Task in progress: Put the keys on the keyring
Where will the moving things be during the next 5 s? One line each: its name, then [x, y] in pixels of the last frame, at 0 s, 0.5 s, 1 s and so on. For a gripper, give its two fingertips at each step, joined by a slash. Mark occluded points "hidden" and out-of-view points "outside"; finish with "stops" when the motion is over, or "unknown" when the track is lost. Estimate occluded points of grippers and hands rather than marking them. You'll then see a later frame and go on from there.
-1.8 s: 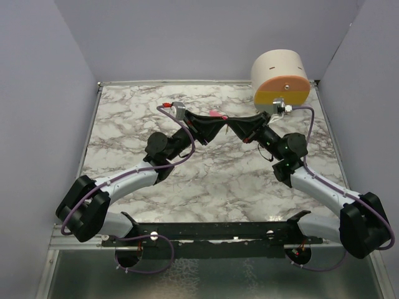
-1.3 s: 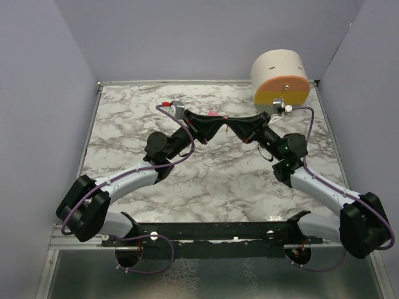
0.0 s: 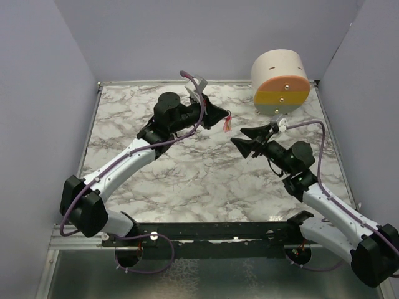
keyring with pink strap: [228, 123] [227, 139] [230, 147] [232, 147] [234, 145] [234, 142] [234, 139] [235, 139] [232, 147] [227, 155] [223, 158]
yellow-headed key: [226, 126] [227, 140] [230, 147] [233, 147] [234, 147] [234, 145] [234, 143] [235, 143] [234, 146] [233, 152] [232, 158]
robot's left gripper: [228, 112]/[228, 112] [228, 127]/[228, 127] [235, 136]/[235, 136] [237, 135]/[237, 135] [236, 136]/[236, 136] [234, 140]/[234, 140] [230, 143]/[230, 143] [230, 144]/[230, 144] [231, 153]/[231, 153] [231, 155]/[231, 155] [227, 158]/[227, 158]
robot's right gripper: [232, 138]/[241, 129] [229, 144]/[238, 134] [228, 144]/[234, 135] [229, 141]/[233, 136] [230, 141]/[234, 136] [230, 142]/[234, 138] [231, 142]/[238, 135] [232, 142]/[239, 135] [234, 141]/[241, 135] [236, 138]/[245, 132] [240, 136]/[249, 130]

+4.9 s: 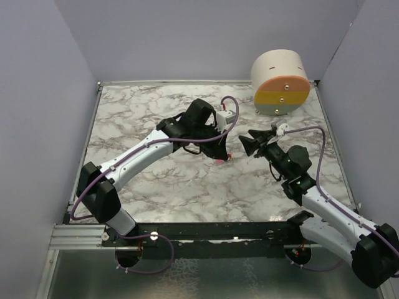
keyring with pink strap: [223, 159] [221, 153] [215, 154] [212, 154] [213, 156] [216, 157] [217, 153] [218, 151] [218, 147] [219, 145] [225, 139]
yellow-headed key: [232, 159] [231, 154] [224, 156] [221, 156] [221, 157] [225, 157] [226, 158] [228, 161] [228, 159] [229, 156] [231, 151]
robot's left gripper: [228, 158]/[228, 158] [226, 152]/[226, 152] [218, 151]/[218, 151] [218, 154]/[218, 154] [219, 156]/[219, 156] [222, 159]/[222, 159] [222, 157]/[222, 157] [222, 156]/[223, 157] [222, 149]/[223, 150] [211, 135]/[214, 138] [212, 139]/[216, 143]
robot's right gripper: [240, 135]/[249, 130] [233, 143]/[240, 135] [228, 151]/[232, 143] [224, 156]/[227, 149] [223, 157]/[226, 149] [223, 156]/[225, 150] [223, 154]/[224, 152] [224, 154]/[224, 152] [224, 151]/[225, 150] [227, 148]/[227, 146] [231, 141]/[232, 140]

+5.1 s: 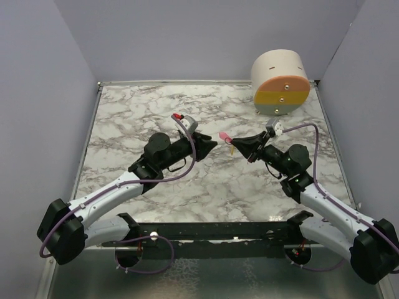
robot's left gripper: [213, 138]/[217, 142] [220, 135]/[224, 141] [227, 139]/[230, 146] [230, 137]/[233, 144] [232, 137]/[235, 143] [234, 138]/[236, 141] [235, 139]/[235, 140] [235, 140]/[235, 140] [223, 133]/[226, 139] [226, 134]/[229, 140] [230, 134]/[233, 140]

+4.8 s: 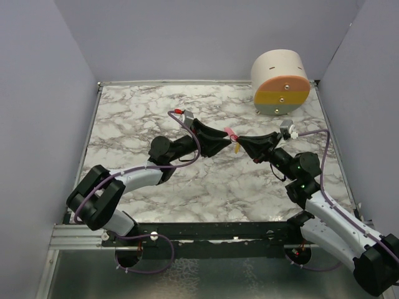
keyring with pink strap: [231, 133] [231, 133] [231, 134] [235, 136] [236, 133] [230, 133] [231, 140] [232, 147] [231, 153] stops
yellow-headed key: [237, 148] [237, 148] [237, 148] [239, 143] [239, 136] [234, 135] [234, 140] [234, 146] [234, 150] stops
robot's left gripper: [228, 133]/[231, 140] [232, 135]/[234, 141] [234, 137]/[235, 140] [235, 139]/[235, 139] [236, 125]/[236, 125] [229, 131]/[229, 131] [228, 144]/[228, 144] [232, 144]/[232, 144] [234, 147]/[234, 147] [233, 148]/[233, 148] [233, 151]/[233, 151]
robot's right gripper: [238, 138]/[239, 137] [238, 137]/[239, 136] [238, 137]/[239, 136] [238, 137]/[240, 135] [246, 136]/[253, 131] [235, 145]/[243, 136] [228, 151]/[235, 140] [226, 152]/[230, 143] [227, 149]/[230, 144] stops

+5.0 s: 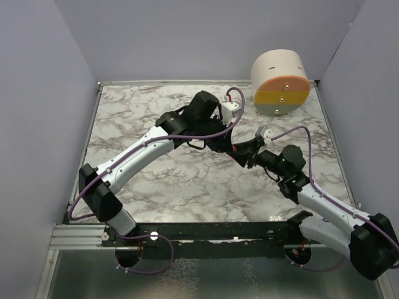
keyring with pink strap: [233, 150] [233, 157] [237, 177] [224, 171] [220, 167] [216, 164] [215, 162] [215, 162] [217, 163] [221, 165] [222, 163]
yellow-headed key: [234, 150] [232, 160] [229, 183] [223, 179] [218, 174] [213, 171] [213, 169] stops
robot's left gripper: [233, 151]/[233, 151] [230, 166]/[230, 166] [227, 177]/[227, 177] [221, 173]/[221, 173] [214, 167]/[214, 167] [213, 166]/[213, 166] [212, 164]/[212, 164] [211, 163]/[211, 163] [212, 164]/[212, 164] [214, 166]/[214, 166] [214, 162]/[214, 163]
robot's right gripper: [228, 150]/[231, 145] [231, 146]/[236, 141] [234, 141]/[240, 136] [234, 143]/[239, 137] [227, 151]/[231, 144] [221, 157]/[223, 148] [218, 160]/[220, 152] [216, 161]/[218, 153] [214, 161]/[216, 155] [214, 161]/[215, 156] [214, 158]/[214, 157]

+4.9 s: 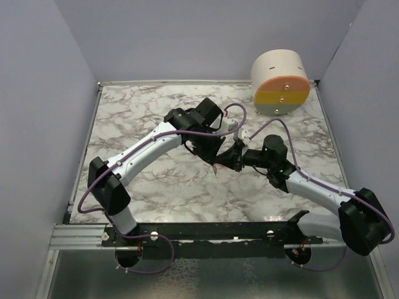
keyring with pink strap: [221, 164] [224, 156] [225, 153] [226, 154] [226, 155] [226, 156] [226, 156] [225, 154] [223, 147] [222, 143] [224, 146]
yellow-headed key: [215, 169] [216, 161] [217, 157] [217, 158] [217, 158] [217, 160] [218, 160] [218, 159] [218, 150] [220, 146] [223, 148]
robot's left gripper: [214, 164]/[214, 164] [211, 151]/[213, 153] [197, 142]/[204, 147] [207, 143]/[213, 149] [212, 145]/[217, 152] [217, 149]/[221, 157] [219, 151]/[220, 153] [219, 152]/[219, 152] [218, 139]/[218, 139] [221, 137]/[221, 137] [224, 141]/[224, 141]
robot's right gripper: [214, 159]/[214, 158] [215, 153]/[216, 152] [219, 150]/[220, 149] [221, 149]/[221, 148] [220, 150]/[221, 149] [221, 151]/[221, 150] [221, 151]/[221, 150] [220, 151]/[221, 149] [226, 146]/[232, 136] [220, 152]/[227, 139] [217, 152]/[224, 139]

